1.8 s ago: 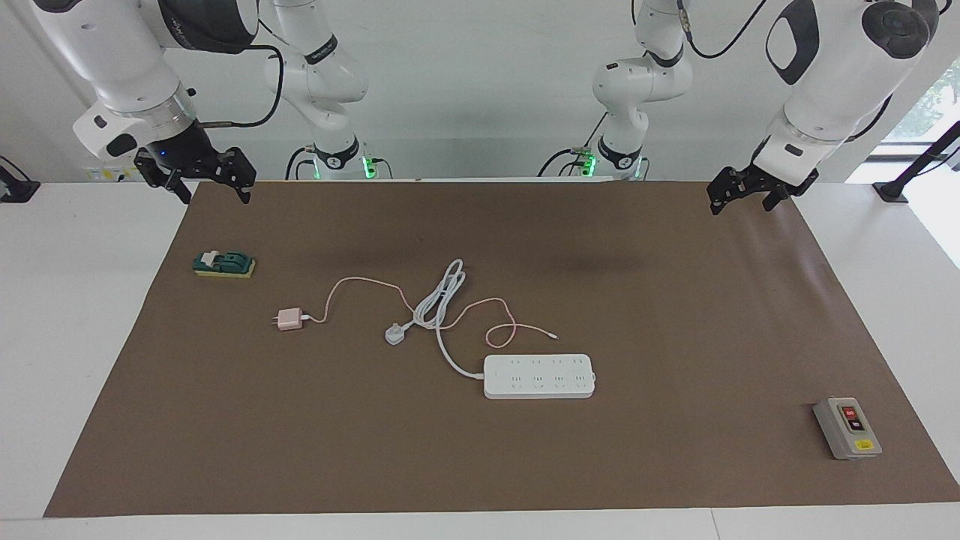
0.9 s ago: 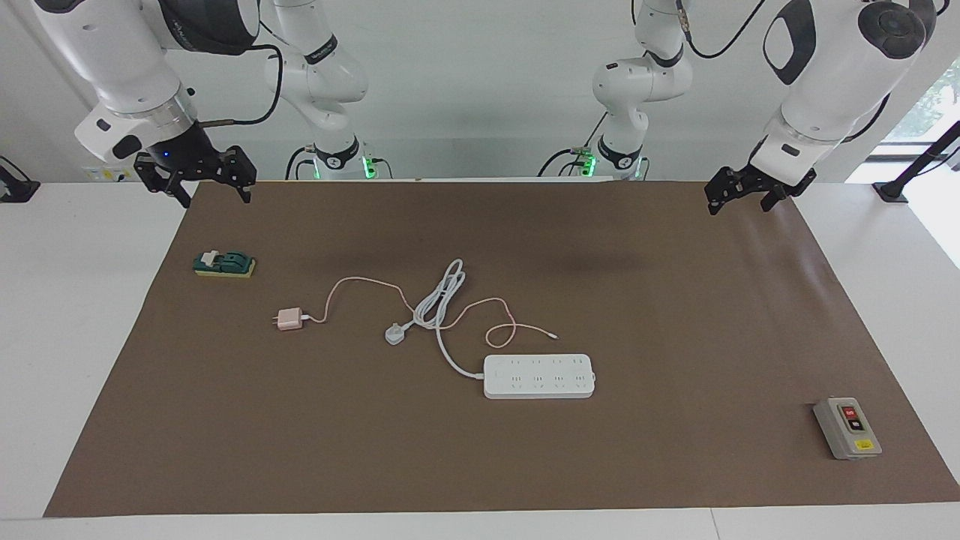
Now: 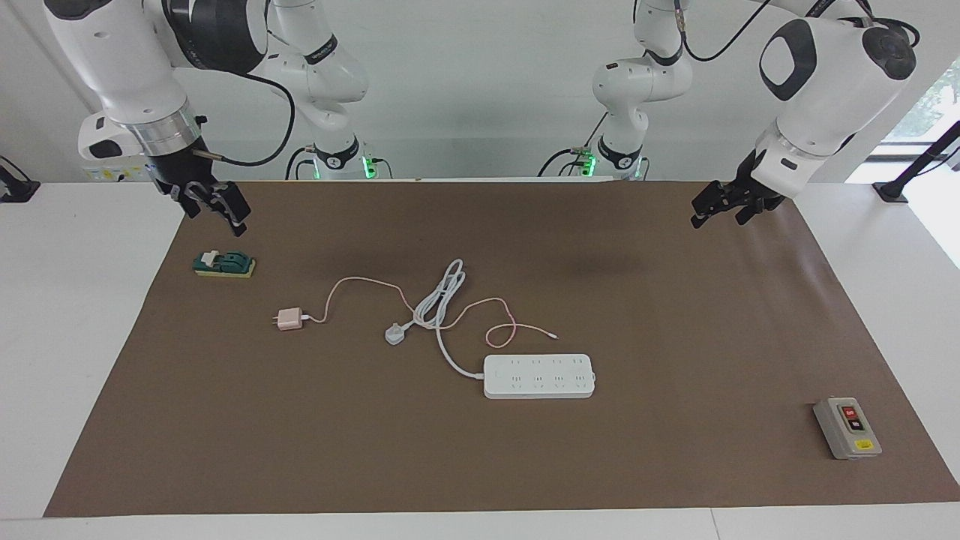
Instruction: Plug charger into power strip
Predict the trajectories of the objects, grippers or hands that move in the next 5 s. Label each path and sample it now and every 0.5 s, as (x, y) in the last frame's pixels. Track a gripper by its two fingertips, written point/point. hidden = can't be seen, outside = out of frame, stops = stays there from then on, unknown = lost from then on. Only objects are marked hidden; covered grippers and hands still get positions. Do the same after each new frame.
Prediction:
robot's left gripper: (696, 223)/(737, 220) (671, 224)/(706, 224) (670, 223)/(704, 222) (654, 218)/(688, 218) (642, 217)/(667, 223) (632, 236)/(642, 251) (611, 247)/(614, 270) (599, 248)/(594, 275) (589, 247)/(582, 269) (585, 243)/(578, 267) (584, 242)/(577, 266)
robot's right gripper: (196, 215)/(239, 232) (234, 241)/(244, 277) (243, 282)/(237, 322) (266, 295)/(268, 331) (263, 297)/(266, 330) (274, 297)/(273, 330) (296, 298)/(296, 332) (290, 302)/(291, 337) (293, 305)/(294, 339) (287, 310)/(286, 339) (288, 317)/(287, 334)

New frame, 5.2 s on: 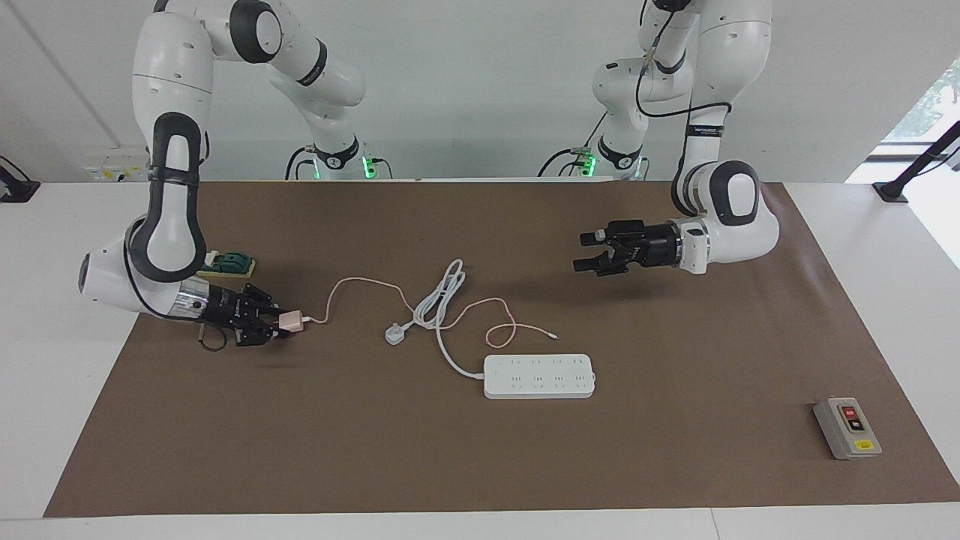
pink charger with cable: (291, 321) (318, 304) (371, 285) (455, 267) (509, 257) (524, 259) (513, 264) stops
robot's left gripper: (583, 241)/(576, 265) (582, 239)/(575, 264) (582, 239)/(575, 263) (576, 243)/(570, 266) (550, 245)/(544, 270) (530, 251)/(527, 275) (535, 253)/(528, 278) (524, 245)/(516, 273) (515, 244)/(508, 269) (511, 256)/(508, 271) (509, 261)/(507, 273)
robot's right gripper: (288, 317)/(288, 334) (303, 311)/(304, 328) (355, 282)/(358, 301) (455, 260)/(460, 280) (491, 253)/(498, 272) (514, 252)/(520, 270) (503, 259)/(507, 278) stops

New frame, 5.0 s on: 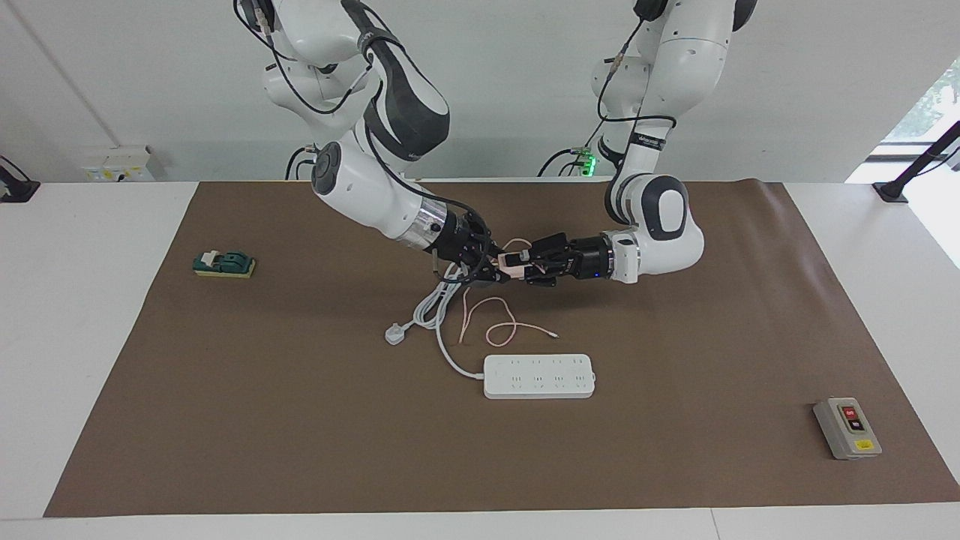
pink charger with cable: (510, 266) (509, 267) (516, 274) (537, 287) (572, 311) (577, 331) (581, 344) (587, 351) stops
robot's left gripper: (509, 261)/(507, 273) (506, 264)/(505, 273) (506, 265)/(507, 275) (524, 279)/(530, 289) (574, 306)/(585, 317) (581, 331)/(589, 343) (581, 341)/(586, 353) (589, 351)/(592, 363) (582, 351)/(586, 363) stops
robot's right gripper: (503, 259)/(505, 278) (501, 260)/(503, 280) (502, 262)/(504, 282) (497, 246)/(501, 286) (471, 251)/(476, 291) (410, 241)/(423, 275) (341, 221)/(366, 246) (298, 211)/(335, 228) (244, 195)/(294, 197) (208, 180)/(266, 178) (201, 195)/(257, 193)

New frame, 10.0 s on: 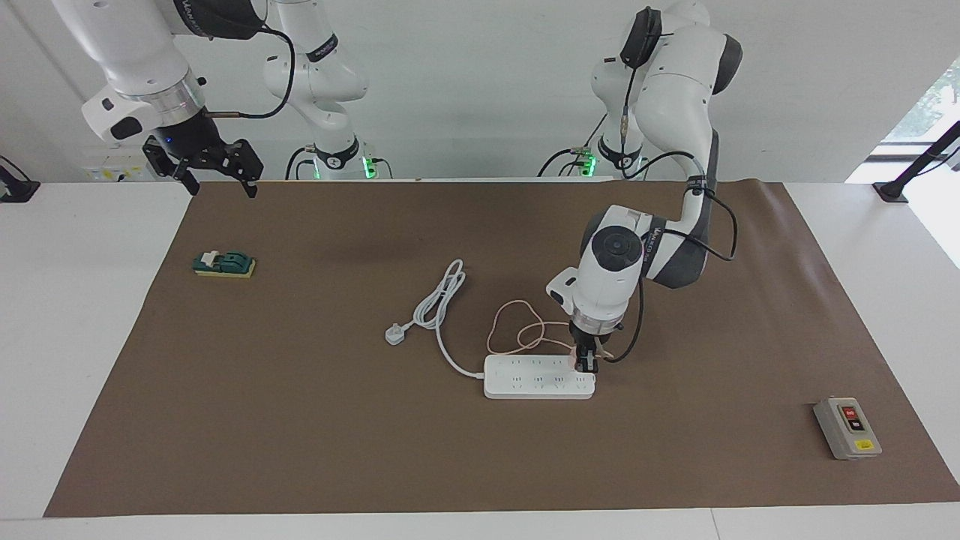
robot's left gripper: (579, 354)/(581, 367) (585, 356)/(591, 392) (586, 339)/(599, 380) (606, 293)/(632, 333) (654, 256)/(694, 290) (665, 232)/(713, 254) (686, 229)/(737, 247) (704, 233)/(756, 242) (723, 226)/(775, 232) (719, 223)/(770, 223) (703, 215)/(749, 210)

